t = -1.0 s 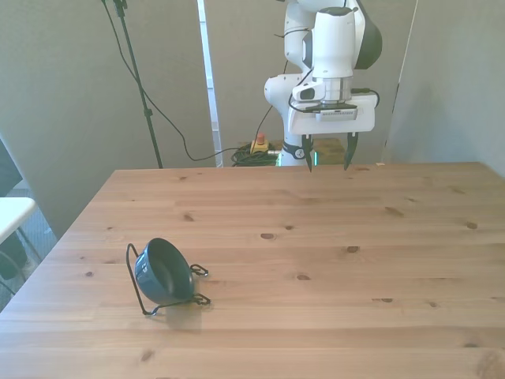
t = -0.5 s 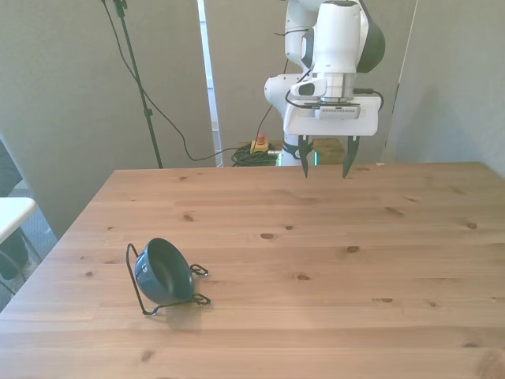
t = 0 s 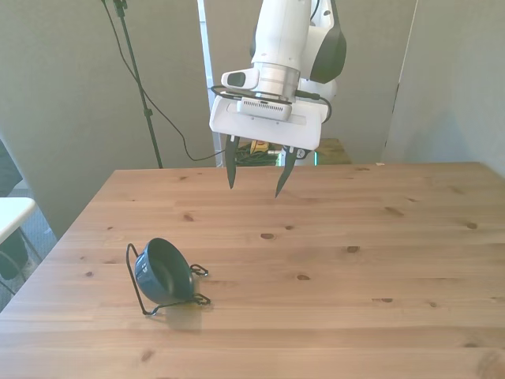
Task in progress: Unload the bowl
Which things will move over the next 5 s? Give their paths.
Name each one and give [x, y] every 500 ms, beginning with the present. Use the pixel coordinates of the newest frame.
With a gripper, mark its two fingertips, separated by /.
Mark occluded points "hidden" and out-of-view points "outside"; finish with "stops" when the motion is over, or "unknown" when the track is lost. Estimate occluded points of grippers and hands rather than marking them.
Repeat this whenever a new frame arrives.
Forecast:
dark blue bowl: [164, 272] [164, 272] [164, 272] [164, 272] [164, 272] [164, 272] [164, 272] [164, 272] [164, 272] [163, 271] [174, 261]
gripper: [242, 186]/[283, 193] [221, 200]/[261, 214] [163, 219]/[203, 241] [142, 225]/[179, 251] [136, 233]/[172, 260] [140, 236]/[175, 264] [137, 238]/[171, 266] [137, 238]/[166, 263] [141, 245]/[157, 259] [143, 247]/[145, 249] [150, 237]/[150, 237]

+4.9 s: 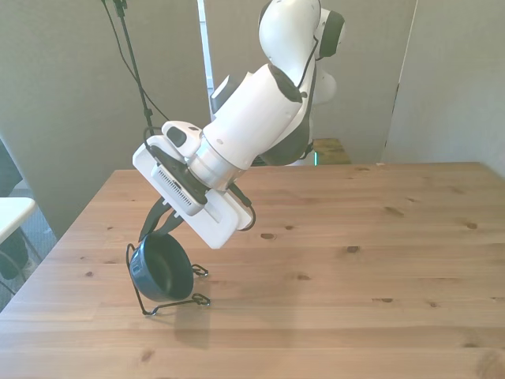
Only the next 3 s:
dark blue bowl: [161, 267] [224, 235] [274, 222] [290, 232] [285, 237] stops
gripper: [146, 240]/[146, 240] [207, 199]/[207, 199] [259, 206]/[259, 206] [264, 225]/[264, 225] [258, 228]/[259, 228] [246, 218]/[263, 222] [257, 179]/[292, 183]

